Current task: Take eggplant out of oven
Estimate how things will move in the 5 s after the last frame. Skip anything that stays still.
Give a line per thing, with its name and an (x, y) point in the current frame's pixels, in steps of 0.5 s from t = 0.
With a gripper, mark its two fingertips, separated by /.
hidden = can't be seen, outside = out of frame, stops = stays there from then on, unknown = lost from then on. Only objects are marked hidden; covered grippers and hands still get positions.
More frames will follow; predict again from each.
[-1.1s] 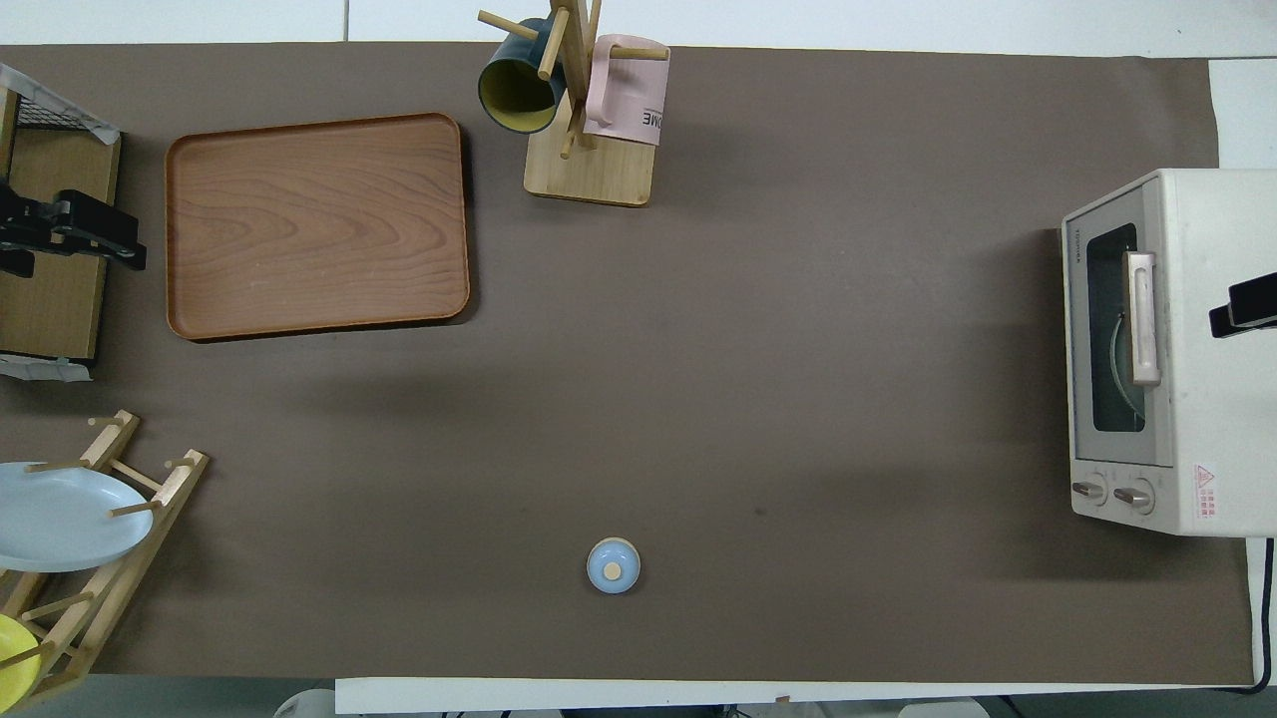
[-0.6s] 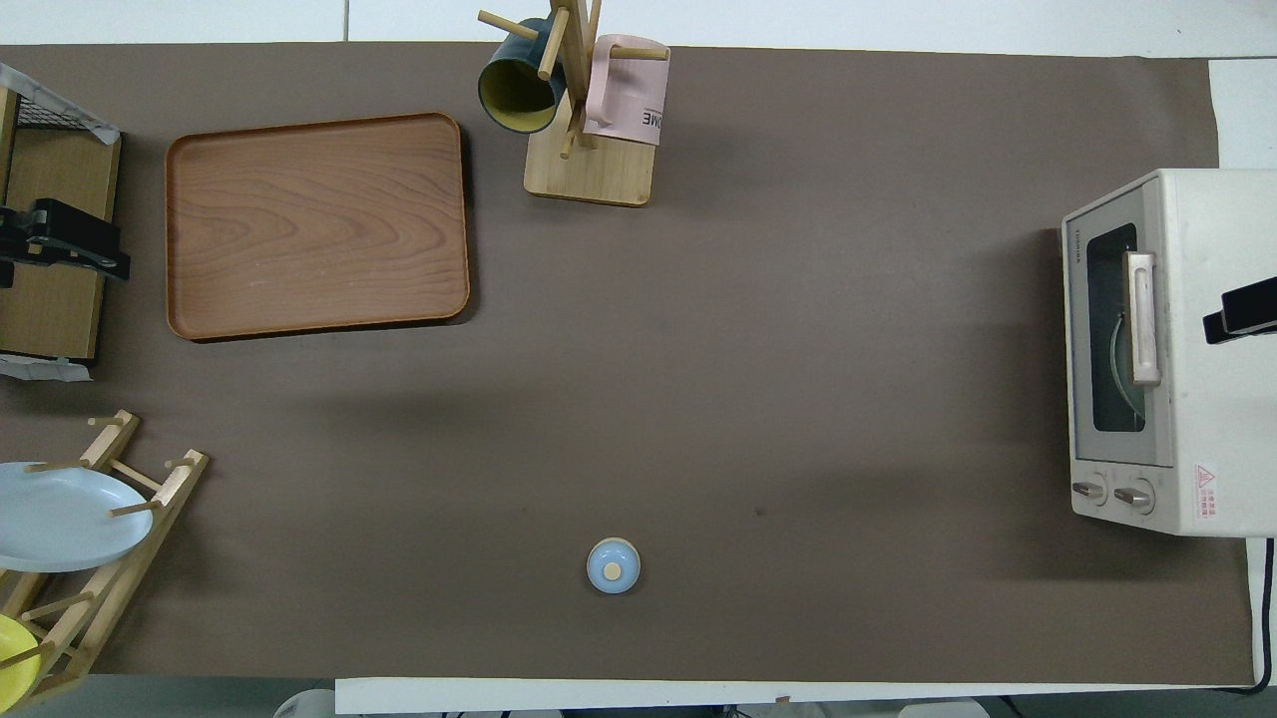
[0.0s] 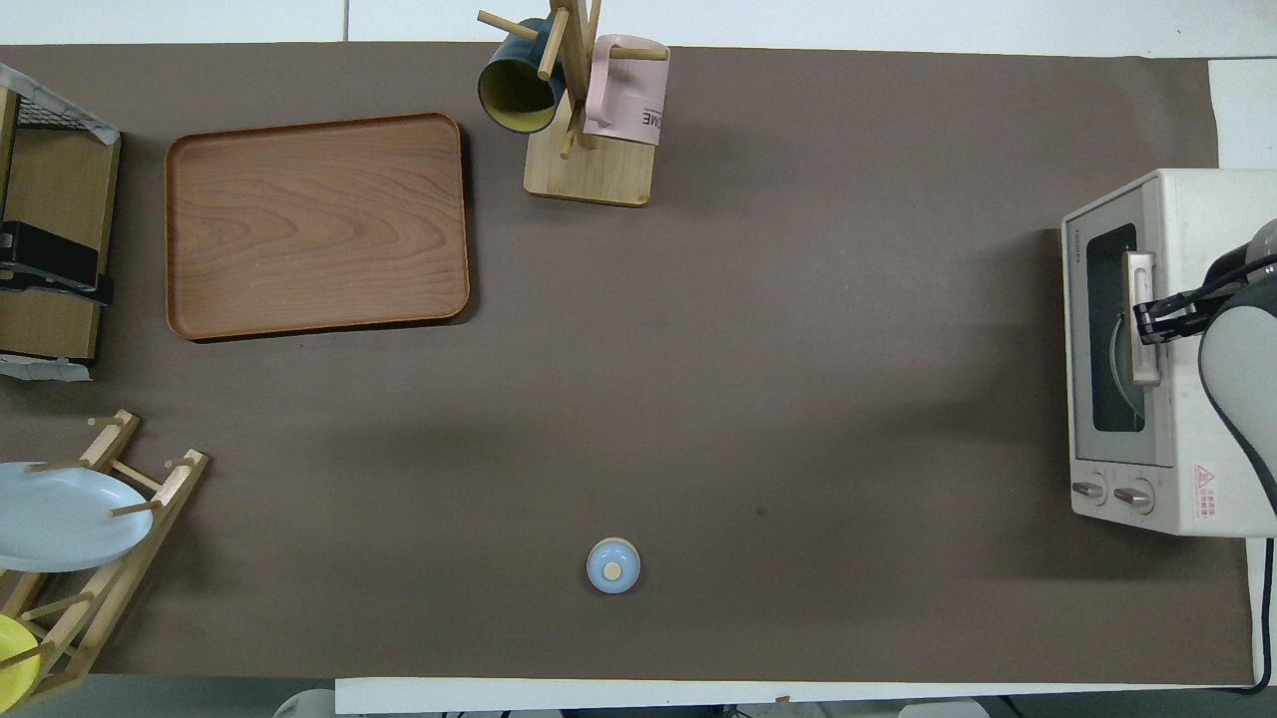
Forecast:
toaster oven door: (1117, 323) (1106, 324) (1017, 335) stops
pale green plate: (1141, 367) (1141, 367) (1141, 367) (1141, 367) hidden hidden hidden (718, 361) (626, 377) stops
dark purple eggplant: hidden hidden hidden hidden hidden hidden hidden (723, 370) (623, 385) stops
robot's left gripper: (98, 290)/outside (98, 290)/outside (98, 290)/outside (98, 290)/outside (98, 290)/outside (100, 292)/outside (100, 292)/outside (112, 296)/(7, 311) (156, 311)/(60, 334) (449, 324)/(373, 368) (629, 365)/(570, 407)
robot's right gripper: (1161, 333)/(1146, 336) (1140, 334)/(1139, 334) (945, 320)/(944, 320) (930, 286)/(906, 288) (1063, 361)/(1017, 365) (1044, 365)/(1016, 371) (918, 349)/(915, 350) (597, 371)/(595, 371) (593, 324)/(553, 322) (863, 284)/(862, 284) (910, 334)/(910, 334)

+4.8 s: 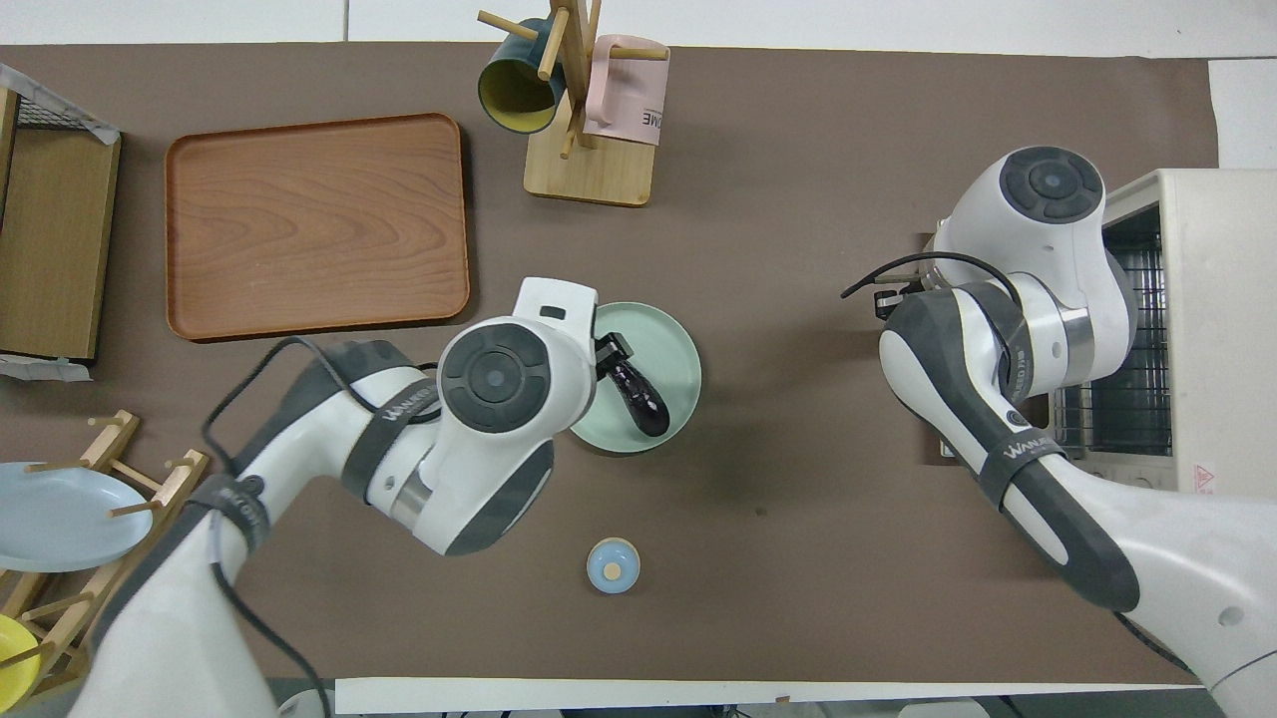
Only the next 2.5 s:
toaster oven door: (1004, 339) (1028, 334) (1073, 328) (1117, 323) stops
dark purple eggplant: (623, 385) (624, 386) (556, 346) (333, 257) (321, 234) (321, 233)
robot's left gripper: (604, 360)/(542, 403) (630, 363)/(595, 388) (606, 347)/(585, 360) (343, 239)/(319, 244) (327, 218)/(278, 221) (166, 266)/(64, 274)
robot's right gripper: (910, 326)/(909, 326) (929, 336)/(928, 336) (1045, 315)/(1044, 315) outside/(1199, 329) outside/(1274, 329) outside/(1265, 320)

